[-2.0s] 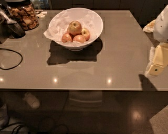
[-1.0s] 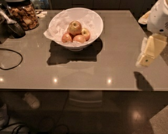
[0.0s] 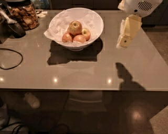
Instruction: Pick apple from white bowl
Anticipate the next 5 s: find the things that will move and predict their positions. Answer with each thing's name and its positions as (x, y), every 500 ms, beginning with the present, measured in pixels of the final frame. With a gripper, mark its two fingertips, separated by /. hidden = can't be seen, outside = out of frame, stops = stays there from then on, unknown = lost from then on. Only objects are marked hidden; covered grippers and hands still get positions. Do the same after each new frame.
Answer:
robot gripper with yellow fingers: (120, 48)/(119, 8) (111, 44)/(113, 7) (98, 35)/(102, 3) (95, 32)/(99, 2) (88, 28)/(93, 1) (80, 25)/(85, 1) (75, 23)/(79, 1) (73, 22)/(78, 1) (72, 24)/(76, 4) (72, 27)/(76, 7) (73, 30)/(76, 12)

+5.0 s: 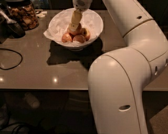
red-green apple: (75, 28) (75, 28) (75, 28) (75, 28) (75, 28) (75, 28) (75, 28) (75, 28) (75, 27) (75, 25) (76, 20)
robot gripper with yellow fingers: (73, 30)/(76, 12) (72, 33)/(75, 16) (72, 35)/(75, 19) (73, 35)/(75, 22) (73, 35)/(75, 24) (73, 35)/(75, 25) (73, 35)/(75, 26) (73, 35)/(75, 26) (73, 34)/(75, 25) (73, 31)/(75, 23) (74, 26)/(76, 18)

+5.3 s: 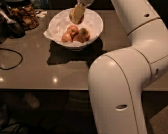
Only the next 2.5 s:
red-green apple: (77, 16) (78, 9) (78, 3) (79, 1) (77, 0) (75, 0)
robot gripper with yellow fingers: (75, 23)/(77, 14) (76, 15)/(78, 7) (76, 8)/(78, 1) outside outside outside

